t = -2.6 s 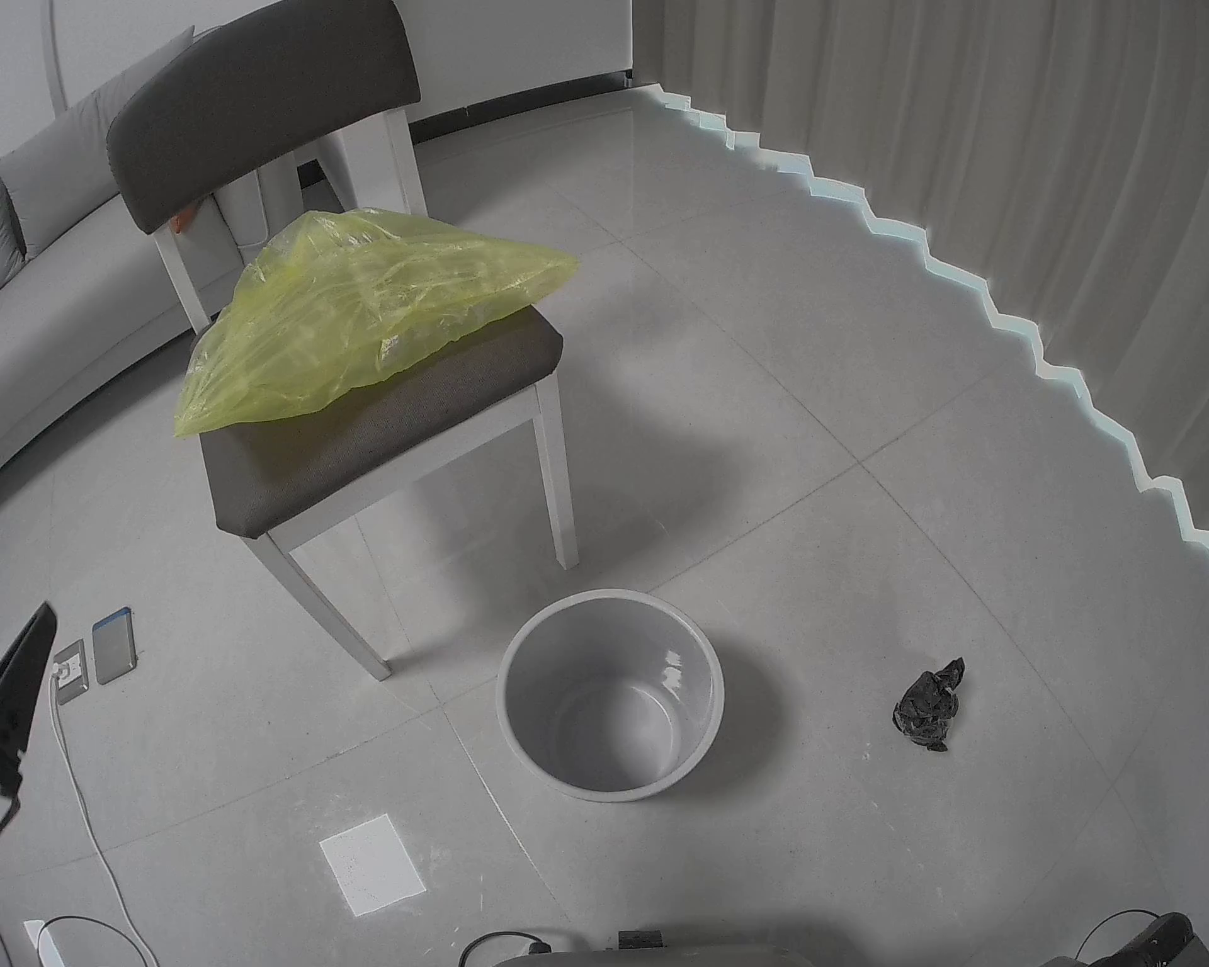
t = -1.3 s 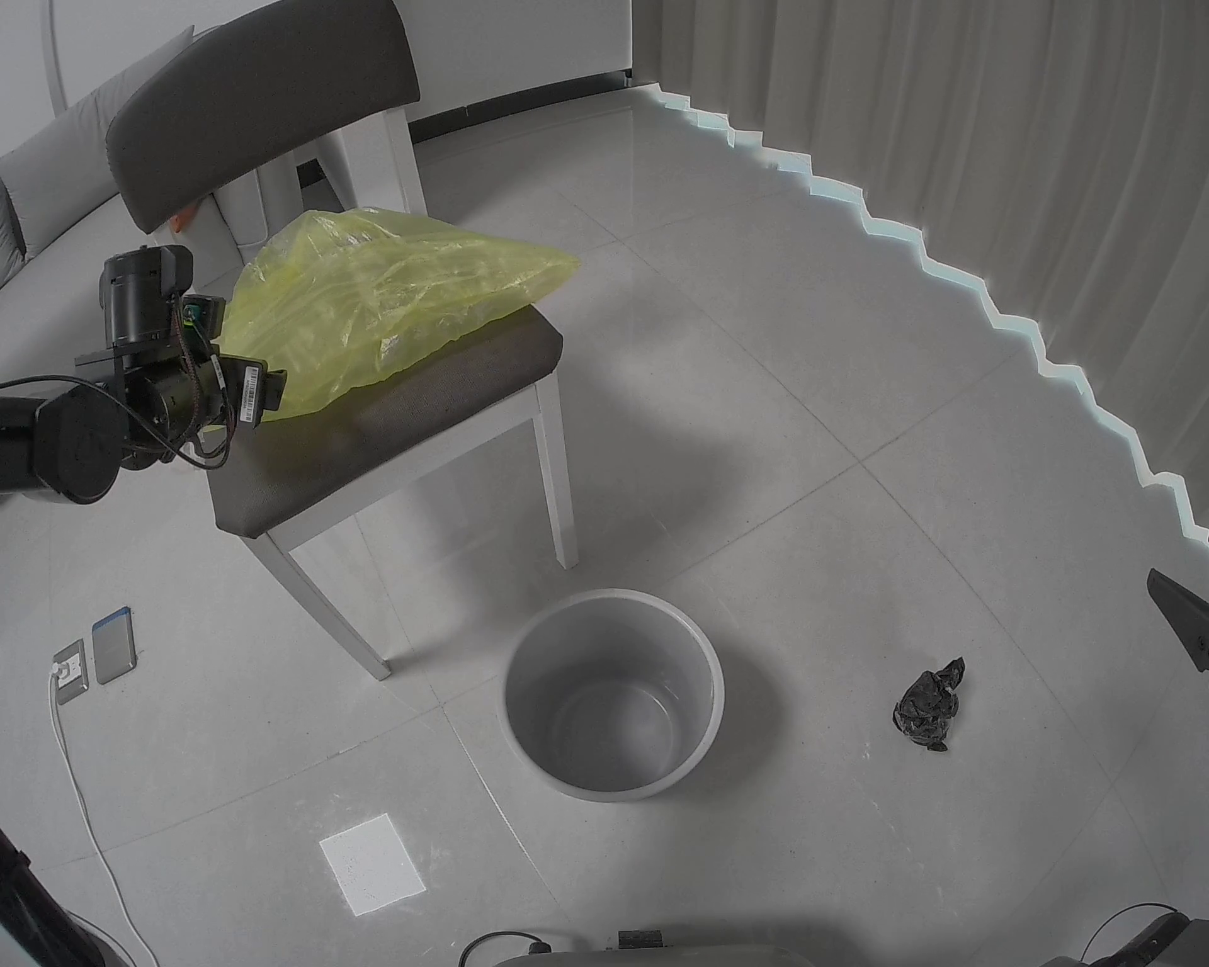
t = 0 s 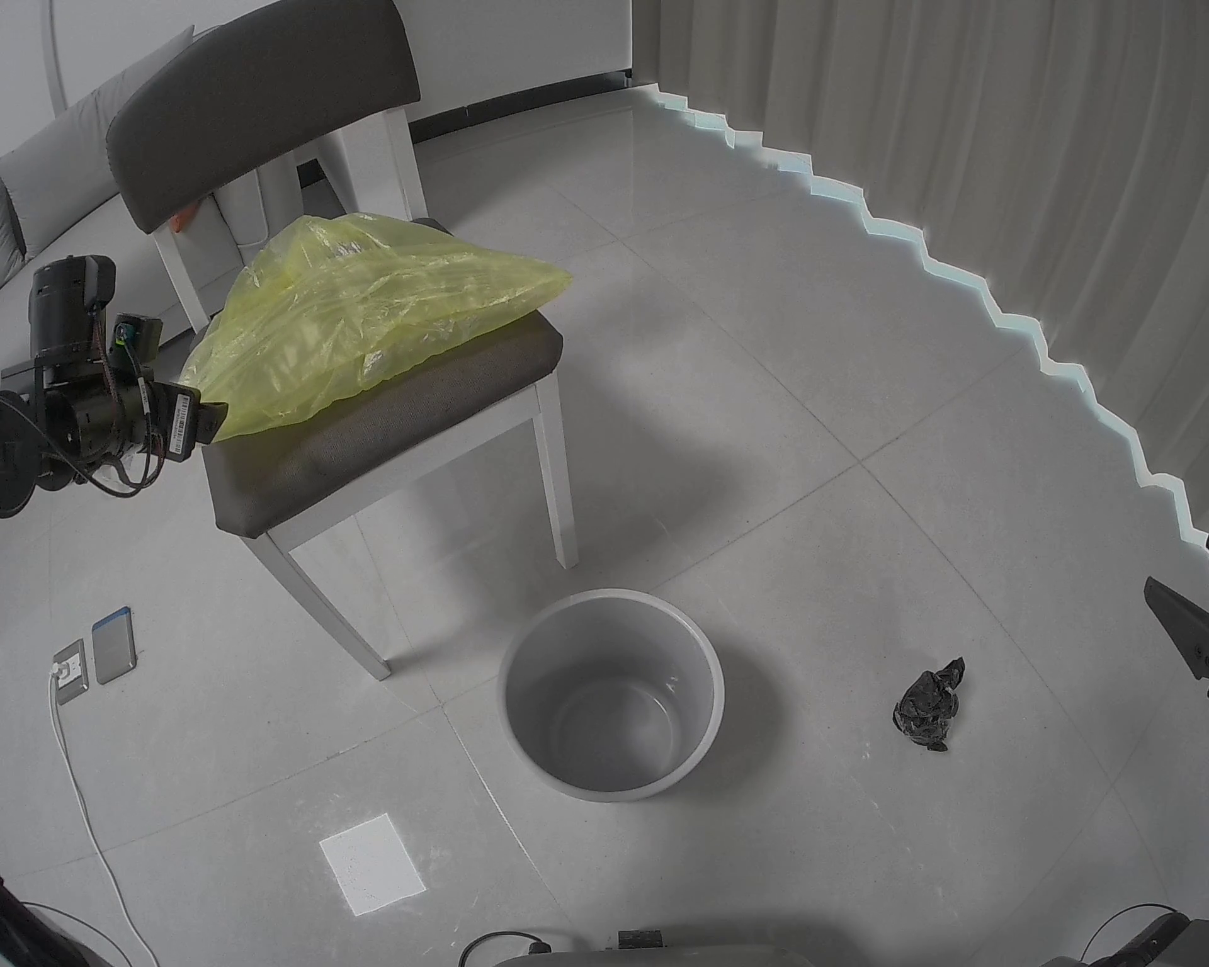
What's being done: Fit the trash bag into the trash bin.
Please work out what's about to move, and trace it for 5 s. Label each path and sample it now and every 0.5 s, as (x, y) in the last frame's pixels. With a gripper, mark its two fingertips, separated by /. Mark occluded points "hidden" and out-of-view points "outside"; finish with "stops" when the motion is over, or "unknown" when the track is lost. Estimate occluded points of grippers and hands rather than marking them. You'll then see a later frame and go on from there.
yellow trash bag: (355, 319) (354, 319) (353, 318) (350, 315) (345, 319) (342, 319) (338, 319) (340, 321) (403, 319) (495, 318) (580, 322)
robot's left gripper: (137, 393)/(222, 418) (128, 402)/(212, 428) (143, 403)/(226, 428) (125, 378)/(205, 397) (138, 420)/(218, 442) (119, 390)/(198, 407) (125, 405)/(188, 419) (168, 379)/(172, 379) (247, 263)/(251, 265) (406, 84)/(411, 86) (564, 91)/(570, 94)
robot's right gripper: (1153, 579)/outside (1150, 586)/(1208, 545) (1151, 585)/outside (1150, 585)/outside (1149, 588)/(1207, 548) (1147, 589)/(1207, 549) (1146, 593)/(1205, 552) (1150, 580)/(1208, 542) (1126, 515)/(1176, 477) (1037, 394)/(1097, 382) (937, 301)/(1008, 317)

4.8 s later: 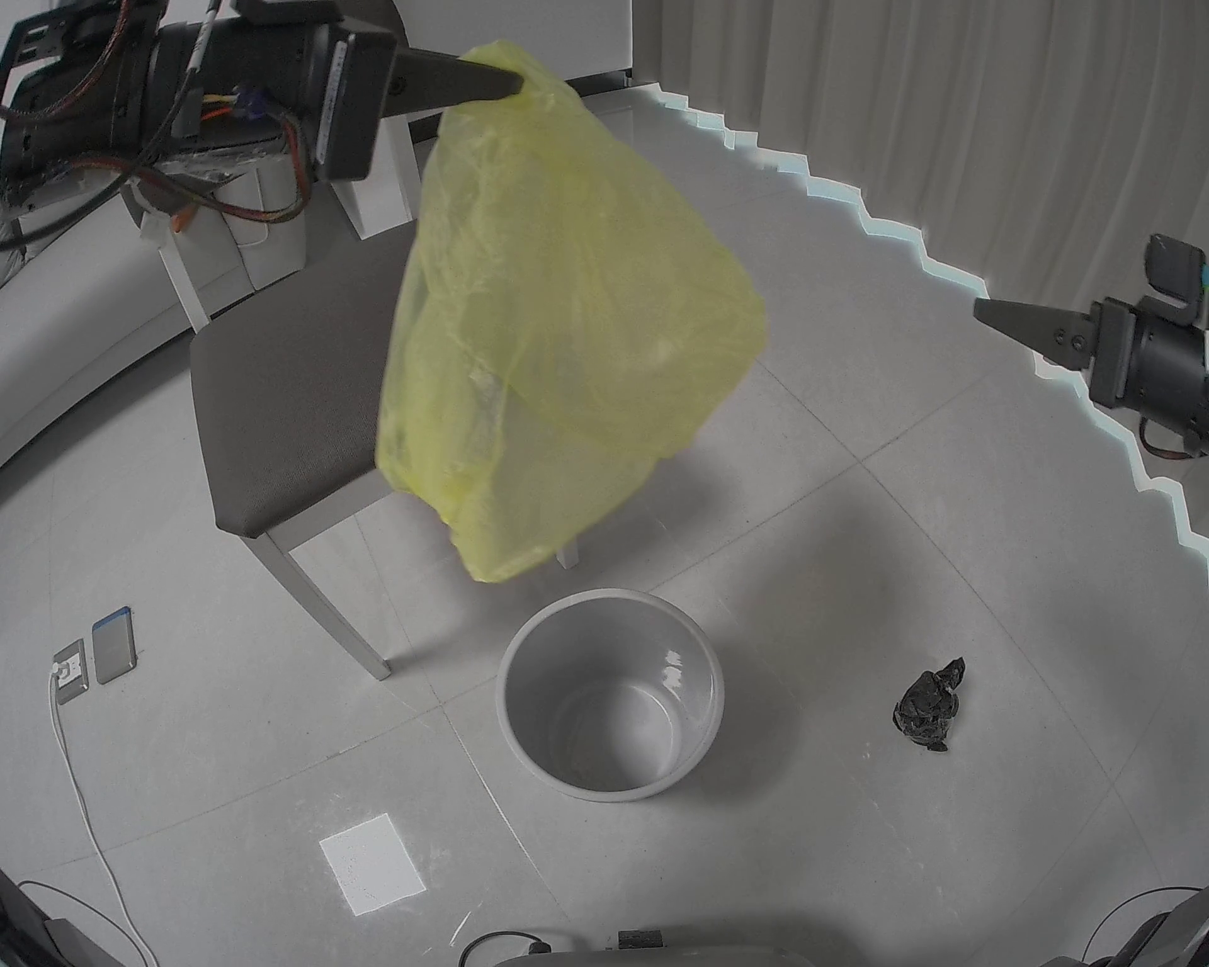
yellow trash bag: (550, 317) (625, 329) (699, 341) (732, 353) (714, 353) (701, 400) (662, 517) (629, 636) (647, 661) (643, 690) (637, 704)
robot's left gripper: (514, 88)/(519, 90) (646, 83)/(653, 87) (683, 100)/(690, 104) (651, 108)/(658, 112) (630, 104)/(636, 107) (546, 144)/(554, 143) (476, 450)/(483, 451) (445, 503)/(451, 502) (491, 588)/(496, 587) (480, 651)/(484, 651) (446, 682)/(451, 682)
robot's right gripper: (979, 302)/(1044, 317) (898, 330)/(969, 349) (919, 397)/(990, 412) (957, 436)/(988, 438) (973, 438)/(976, 438) (961, 460)/(964, 460) (901, 508)/(905, 508) (846, 588)/(850, 587) (829, 619)/(833, 617) (812, 642)/(815, 641) (805, 658)/(809, 657)

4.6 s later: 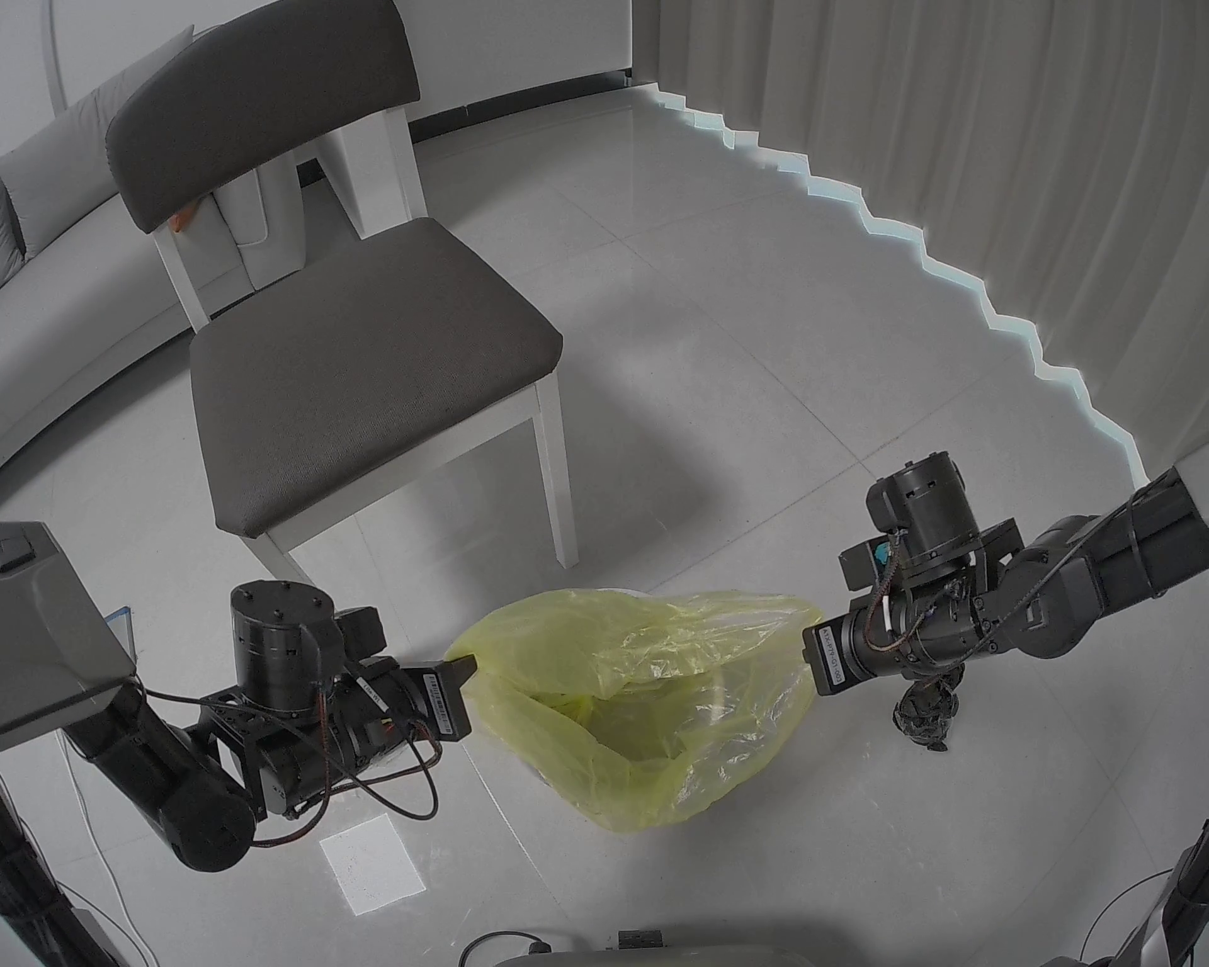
yellow trash bag: (640, 697) (637, 706) (633, 715) (629, 723) (633, 721) (630, 719) (627, 717) (621, 716) (614, 717) (608, 712) (610, 684)
robot's left gripper: (470, 666)/(474, 666) (441, 692)/(446, 692) (420, 706)/(424, 706) (428, 692)/(432, 692) (441, 683)/(445, 682) (430, 665)/(434, 665) (459, 667)/(463, 666) (425, 661)/(504, 657) (414, 651)/(493, 646) (408, 640)/(487, 637) (403, 641)/(482, 638)
robot's right gripper: (808, 653)/(812, 651) (809, 660)/(813, 659) (844, 674)/(848, 672) (842, 692)/(846, 690) (830, 699)/(834, 697) (808, 689)/(812, 687) (779, 690)/(861, 650) (700, 684)/(769, 612) (722, 717)/(770, 639) (746, 677)/(749, 672) (734, 575)/(737, 572)

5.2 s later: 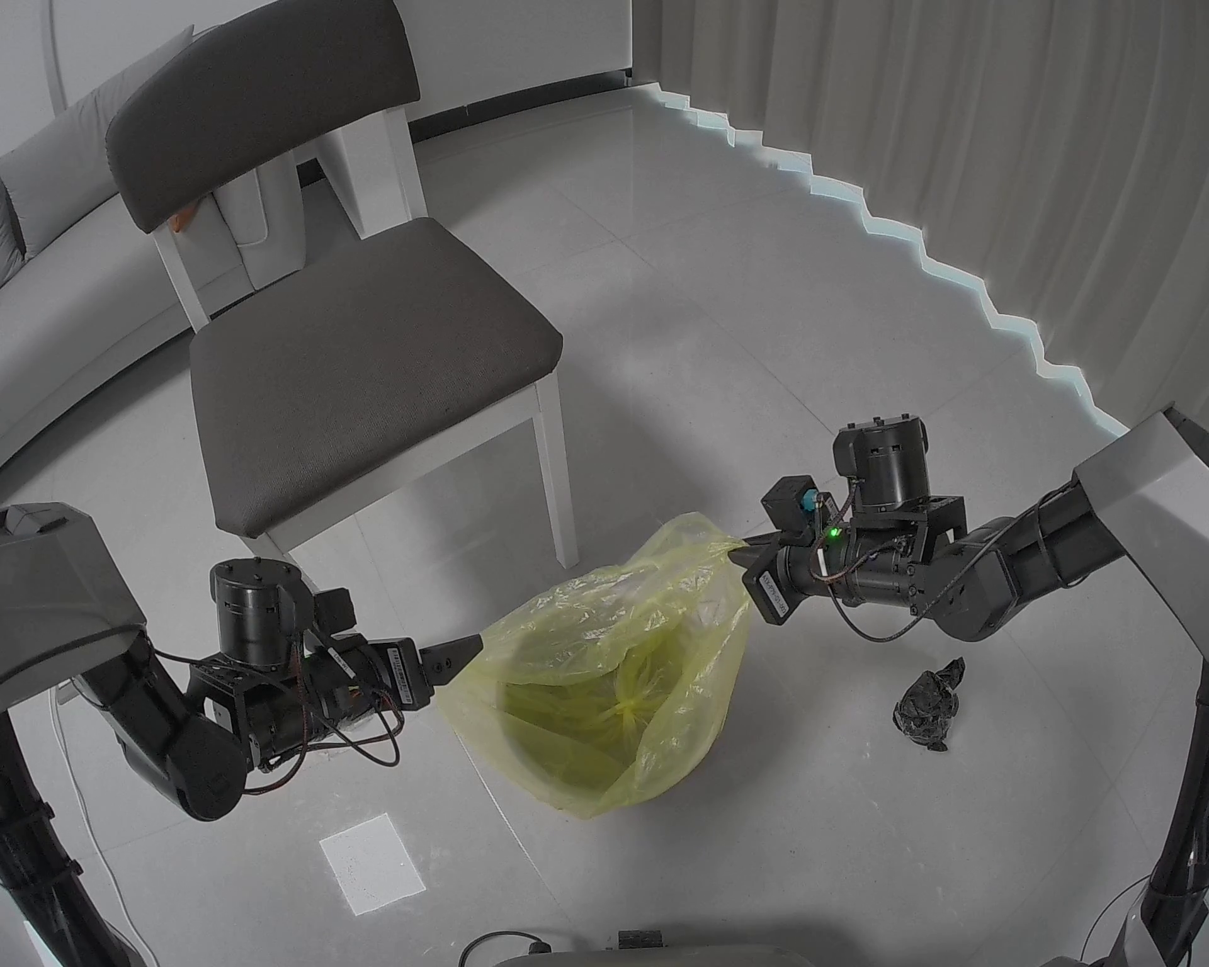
yellow trash bag: (610, 672) (611, 677) (612, 682) (613, 684) (614, 686) (615, 690) (615, 694) (616, 695) (616, 695) (625, 693) (641, 688)
gray trash bin: (610, 695) (610, 695) (610, 695) (610, 695) (610, 695) (610, 695) (610, 695) (610, 695) (610, 695) (622, 699) (642, 705)
robot's left gripper: (401, 651)/(480, 647) (394, 652)/(473, 648) (402, 642)/(481, 637) (458, 614)/(537, 612) (439, 639)/(519, 639) (386, 646)/(463, 642) (390, 649)/(468, 646) (450, 654)/(529, 660) (503, 661)/(583, 703) (522, 647)/(585, 687) (548, 646)/(552, 648)
robot's right gripper: (731, 551)/(734, 548) (752, 514)/(755, 511) (722, 564)/(787, 514) (744, 593)/(812, 538) (738, 590)/(805, 538) (732, 628)/(793, 584) (726, 637)/(787, 594) (785, 596)/(854, 550) (810, 591)/(882, 540) stops

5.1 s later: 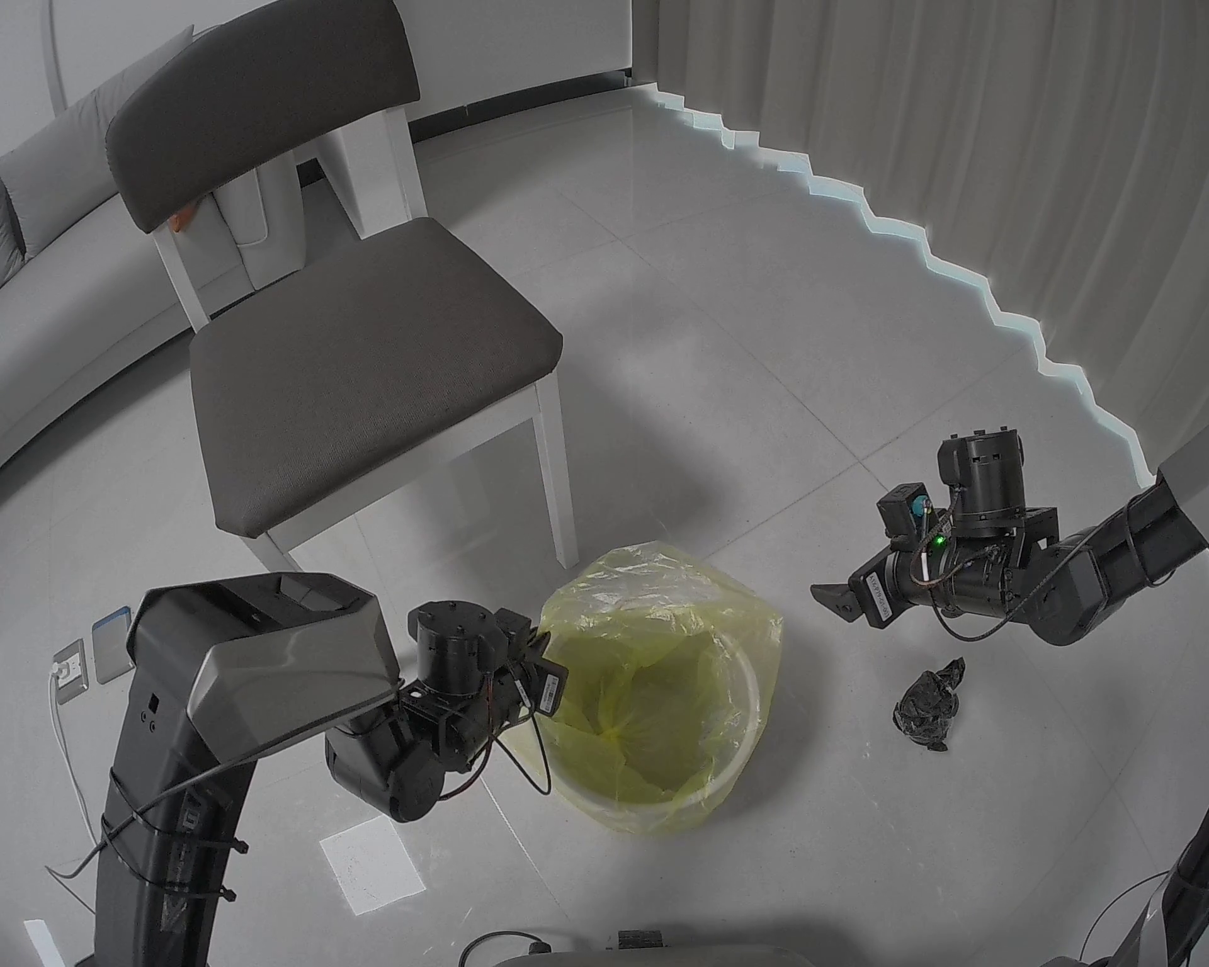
yellow trash bag: (644, 687) (640, 676) (644, 693) (644, 689) (638, 697) (634, 702) (634, 709) (635, 718) stops
robot's left gripper: (544, 636)/(548, 637) (533, 599)/(537, 600) (504, 609)/(577, 622) (453, 598)/(534, 607) (475, 612)/(557, 619) (444, 620)/(521, 624) (477, 621)/(551, 626) (476, 635)/(548, 642) (424, 622)/(495, 624) (444, 653)/(517, 658) (465, 664)/(539, 672)
robot's right gripper: (816, 585)/(887, 533) (815, 592)/(886, 540) (812, 601)/(882, 550) (789, 595)/(859, 548) (771, 624)/(838, 579) (760, 630)/(826, 588) (757, 637)/(820, 597) (760, 665)/(821, 624) (781, 660)/(842, 621) (806, 636)/(870, 598) (838, 619)/(903, 582)

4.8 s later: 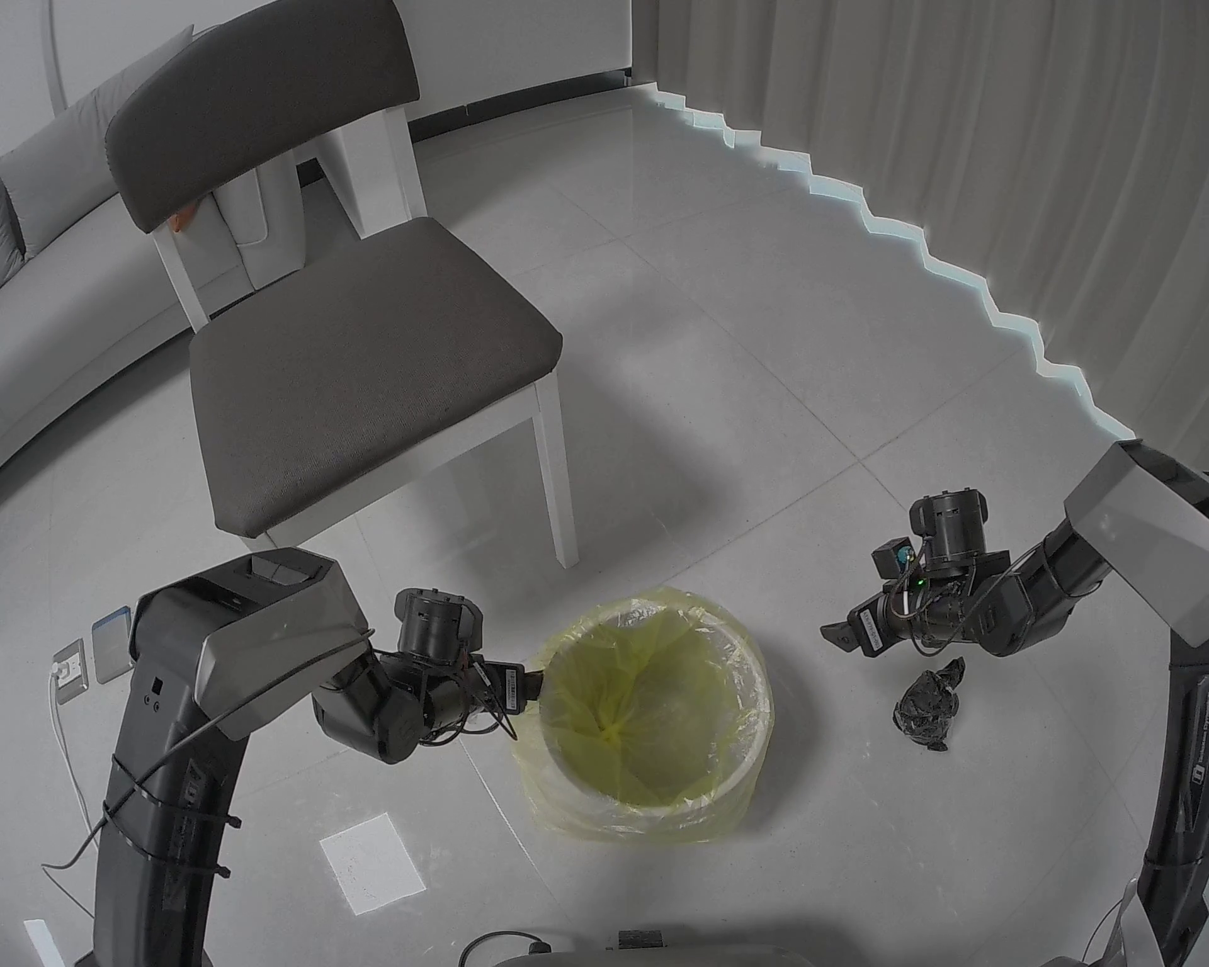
crumpled black plastic: (928, 706) (928, 706) (928, 706) (927, 700) (926, 692) (924, 696) (899, 683) (802, 596) (702, 616) (611, 692) (631, 701)
robot's left gripper: (472, 669)/(546, 678) (449, 651)/(520, 646) (408, 617)/(479, 610) (383, 599)/(458, 597) (380, 578)/(455, 576) (383, 581)/(458, 580) (391, 582)/(466, 582) (382, 576)/(458, 576) (369, 569)/(447, 568) (353, 561)/(429, 557) (345, 560)/(420, 557)
robot's right gripper: (825, 627)/(890, 589) (855, 612)/(920, 576) (898, 637)/(961, 607) (902, 671)/(962, 644) (909, 661)/(967, 636) (936, 654)/(939, 653) (947, 633)/(950, 631) (865, 512)/(869, 509) (699, 550)/(703, 546) (620, 636)/(623, 632) (635, 663)/(639, 660)

